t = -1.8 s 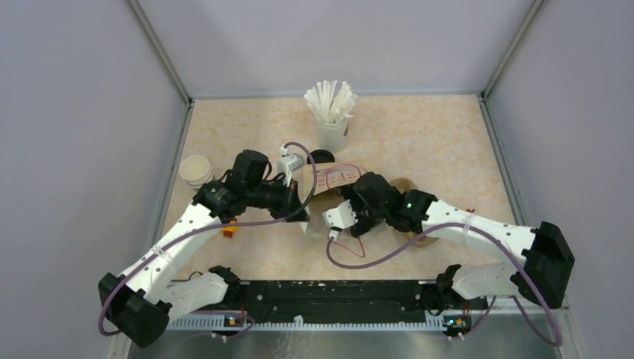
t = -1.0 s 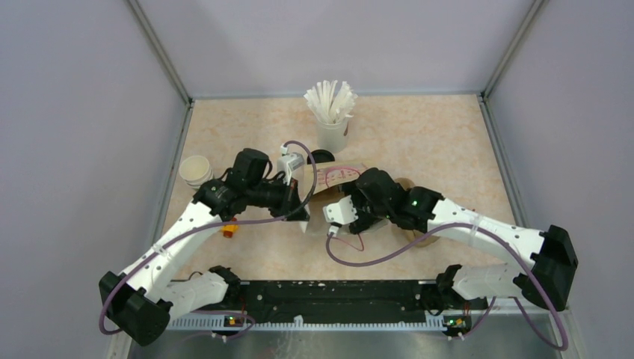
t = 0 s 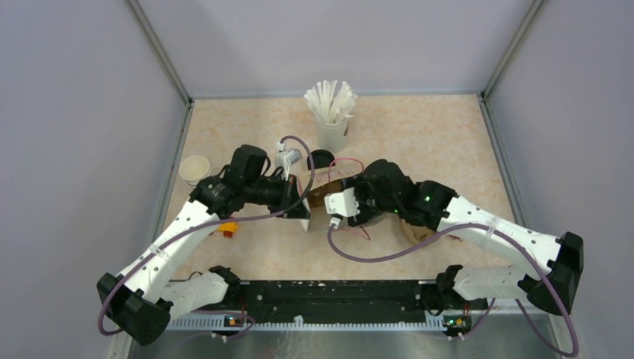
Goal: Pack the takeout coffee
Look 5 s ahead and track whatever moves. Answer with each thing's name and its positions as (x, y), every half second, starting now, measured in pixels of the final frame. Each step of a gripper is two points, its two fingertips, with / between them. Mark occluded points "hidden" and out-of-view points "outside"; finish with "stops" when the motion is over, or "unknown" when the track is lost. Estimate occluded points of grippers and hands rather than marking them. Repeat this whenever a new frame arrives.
paper bag with pink handles: (344, 197) (343, 195) (340, 190) (334, 188) (332, 185) stops
coffee cup with black lid: hidden hidden (350, 194) (346, 187) (343, 183) stops
robot's left gripper: (310, 216)/(310, 216) (312, 214)/(312, 214) (312, 210)/(312, 210) (311, 203)/(311, 203) (305, 195)/(308, 194) (288, 179)/(311, 173) (260, 173)/(288, 168) (254, 182)/(282, 177) stops
robot's right gripper: (357, 202)/(353, 180) (352, 194)/(351, 175) (352, 184)/(354, 165) (354, 155)/(363, 138) (362, 134)/(377, 120) (367, 93)/(385, 88) (346, 89)/(359, 86) (342, 81)/(352, 80) (339, 83)/(349, 82) (338, 89)/(347, 87) (336, 91)/(345, 89)

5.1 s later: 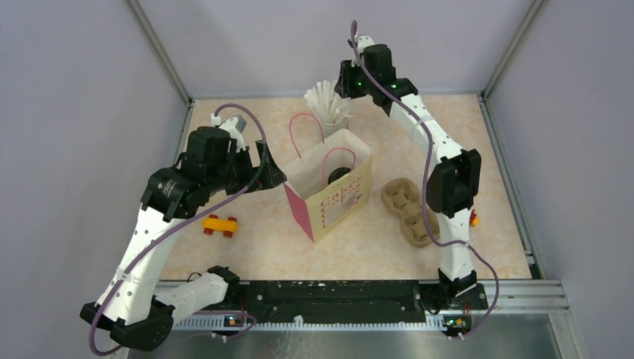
white wrapped straw: (339, 107) (337, 109) (336, 107) (337, 96) (338, 99) (350, 74) (393, 53) (380, 91) (362, 125) (338, 157) (331, 181)
robot's left gripper: (256, 182)/(285, 177) (256, 182)/(285, 177) (256, 182)/(285, 177) (258, 185)/(285, 180) (257, 186)/(284, 181) (254, 185)/(282, 181) (250, 178)/(279, 177) (248, 177)/(277, 178) (246, 177)/(275, 178) (248, 178)/(277, 178) (251, 158)/(280, 159)
robot's right gripper: (336, 90)/(344, 88) (333, 95)/(340, 94) (336, 87)/(337, 87) (341, 68)/(343, 67) (343, 75)/(343, 75) (356, 51)/(356, 51) (430, 29)/(430, 28) (413, 74)/(413, 74) (380, 101)/(381, 101) (344, 130)/(344, 130) (373, 98)/(397, 99)

